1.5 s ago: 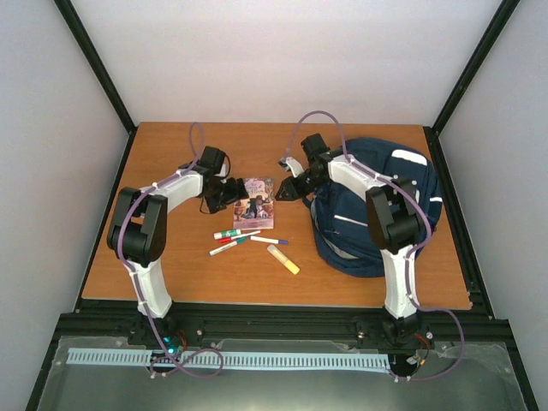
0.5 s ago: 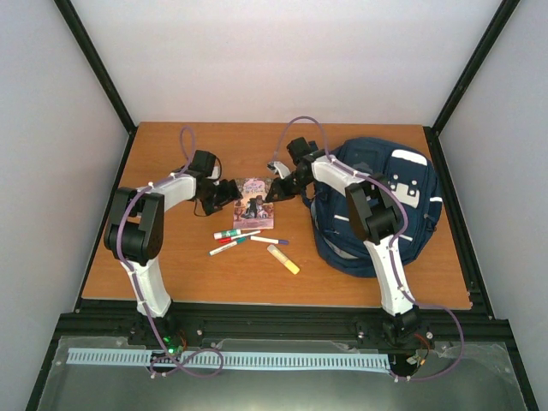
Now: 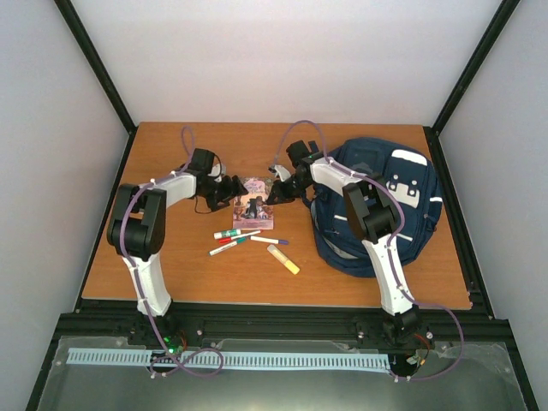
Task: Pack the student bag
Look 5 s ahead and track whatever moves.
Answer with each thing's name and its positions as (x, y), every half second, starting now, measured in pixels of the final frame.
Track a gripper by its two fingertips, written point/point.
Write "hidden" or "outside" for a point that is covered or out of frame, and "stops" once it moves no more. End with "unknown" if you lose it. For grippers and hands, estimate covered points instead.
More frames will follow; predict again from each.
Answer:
pink illustrated book: (253, 203) (256, 202) (258, 200) (259, 199) (259, 199) (259, 199) (253, 184) (249, 177) (248, 186) (250, 199) (238, 192)
green and white glue stick: (227, 234) (227, 233) (227, 232) (227, 227) (227, 220) (227, 212) (226, 202) (225, 193) (227, 199) (230, 213) (233, 229)
robot's left gripper: (230, 205)/(248, 193) (236, 203)/(249, 193) (243, 200)/(251, 192) (246, 196)/(251, 190) (253, 200)/(256, 196) (254, 199)/(254, 198) (246, 185)/(246, 184) (242, 177)/(243, 177) (242, 186)/(242, 186) (245, 202)/(245, 202) (228, 192)/(228, 191)
robot's right gripper: (268, 205)/(269, 205) (267, 206)/(268, 205) (267, 206)/(268, 206) (266, 206)/(267, 206) (266, 206)/(267, 206) (265, 206)/(268, 206) (262, 205)/(271, 203) (262, 205)/(272, 203) (263, 206)/(272, 202) (255, 230)/(263, 222) (253, 232)/(259, 222)

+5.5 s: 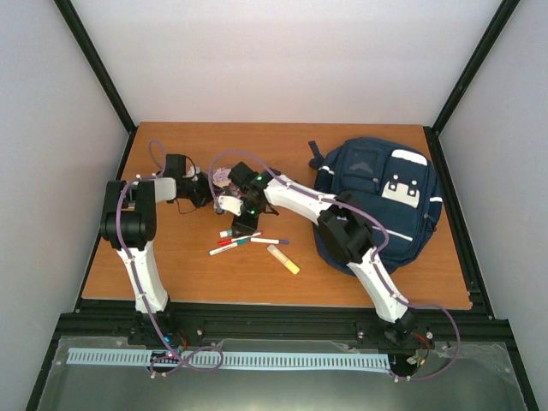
pink illustrated book: (230, 189) (230, 189) (230, 189) (230, 189) (230, 189) (230, 189) (232, 179) (250, 163) (281, 177) (289, 212) (287, 220)
green and white glue stick: (233, 232) (232, 227) (233, 223) (237, 218) (242, 229) (246, 241) (250, 248) (252, 245) (252, 245) (252, 245) hidden
robot's left gripper: (221, 192)/(221, 191) (221, 192)/(221, 191) (221, 192)/(221, 191) (221, 192)/(221, 191) (221, 192)/(221, 191) (221, 192)/(221, 191) (219, 183)/(220, 182) (249, 159)/(249, 159) (279, 179)/(279, 179) (282, 214)/(282, 215) (275, 230)/(276, 230)
robot's right gripper: (235, 237)/(237, 224) (236, 233)/(238, 226) (236, 232)/(240, 227) (243, 228)/(246, 225) (259, 253)/(261, 250) (255, 248)/(260, 239) (259, 226)/(266, 216) (326, 151)/(344, 140) (321, 178)/(326, 170) (326, 184)/(332, 165) (297, 209)/(297, 201)

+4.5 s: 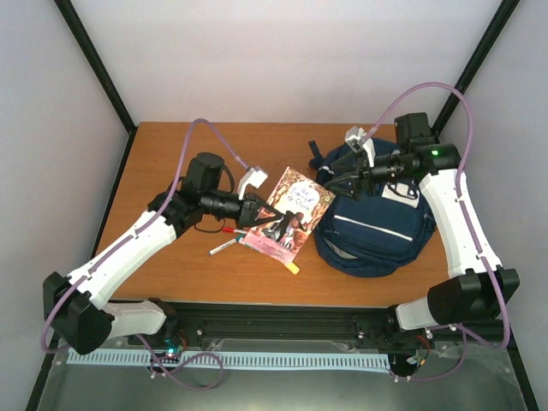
pink illustrated book: (289, 215) (287, 221) (288, 223) (292, 221) (291, 212) (291, 208) (291, 206) (291, 205) (292, 206) (301, 206) (327, 203)
robot's left gripper: (281, 216)/(281, 216) (275, 230)/(276, 231) (271, 233)/(275, 238) (270, 240)/(271, 242) (272, 235)/(273, 235) (276, 225)/(276, 225) (278, 227)/(279, 227) (279, 227)/(279, 227) (278, 228)/(279, 229) (288, 237)/(288, 238) (315, 242)/(316, 242)
robot's right gripper: (326, 186)/(331, 167) (297, 208)/(296, 202) (302, 197)/(302, 197) (306, 193)/(306, 192) (327, 187)/(331, 179) (355, 237)/(364, 226) (365, 266)/(373, 254) (368, 260)/(375, 250) (370, 249)/(370, 249) (381, 190)/(382, 190) (383, 171)/(383, 170)

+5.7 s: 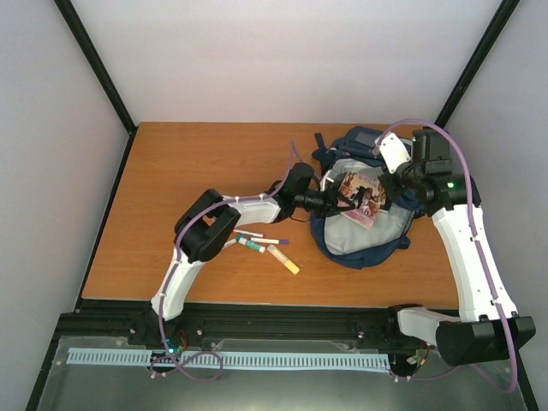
robot's left gripper: (354, 209)/(355, 208) (365, 201)/(366, 200) (366, 199)/(370, 194) (346, 211)/(356, 204) (359, 211)/(359, 211) (369, 200)/(369, 200) (351, 216)/(352, 216) (317, 234)/(323, 233) (283, 224)/(299, 222) (292, 208)/(306, 204) (301, 204)/(311, 201)
robot's right gripper: (385, 167)/(385, 167) (384, 166)/(385, 166) (383, 169)/(384, 169) (384, 173)/(384, 173) (380, 175)/(381, 174) (383, 176)/(384, 175) (382, 189)/(383, 188) (369, 228)/(374, 222) (372, 238)/(389, 223) (407, 219)/(434, 213) (406, 215)/(427, 214)

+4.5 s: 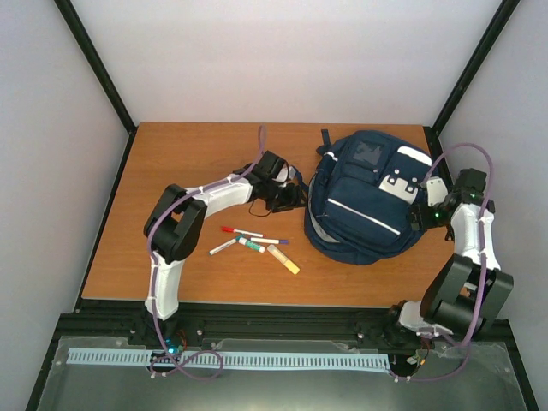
navy blue backpack: (371, 196) (360, 193) (350, 189) (340, 186) (336, 182) stops
robot's left gripper: (292, 207)/(307, 204) (302, 205)/(311, 202) (313, 216)/(313, 216) (320, 231)/(321, 231) (305, 226)/(320, 227) (268, 205)/(283, 198) (274, 196)/(287, 188) (277, 193)/(286, 186) (280, 190)/(286, 185) stops
robot's right gripper: (408, 218)/(435, 214) (405, 213)/(426, 213) (392, 199)/(409, 198) (358, 172)/(373, 169) (362, 166)/(380, 162) (313, 201)/(325, 188) (294, 208)/(302, 193) (295, 207)/(297, 194) (288, 210)/(288, 198) (290, 203)/(290, 203) (301, 212)/(301, 212)

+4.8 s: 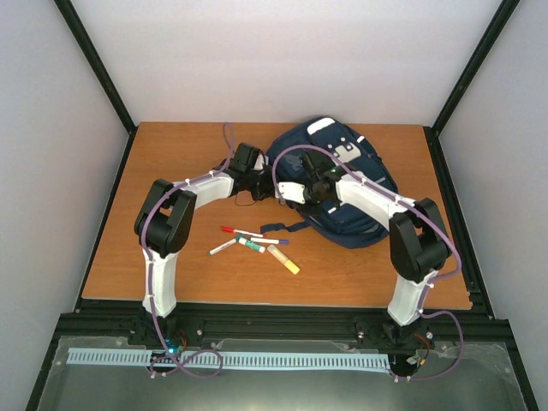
robot's left gripper: (283, 187)/(283, 187) (281, 189)/(281, 189) (280, 191)/(280, 190) (275, 195)/(275, 195) (272, 206)/(275, 204) (263, 205)/(274, 199) (268, 206)/(281, 203) (277, 215)/(291, 211) (278, 218)/(292, 215) stops
robot's right gripper: (295, 206)/(295, 206) (311, 218)/(311, 218) (334, 230)/(334, 230) (340, 239)/(340, 239) (356, 231)/(356, 231) (364, 264)/(366, 254) (356, 239)/(366, 226) (354, 237)/(366, 230) (353, 243)/(363, 236) (362, 239)/(363, 239) (364, 244)/(367, 242)

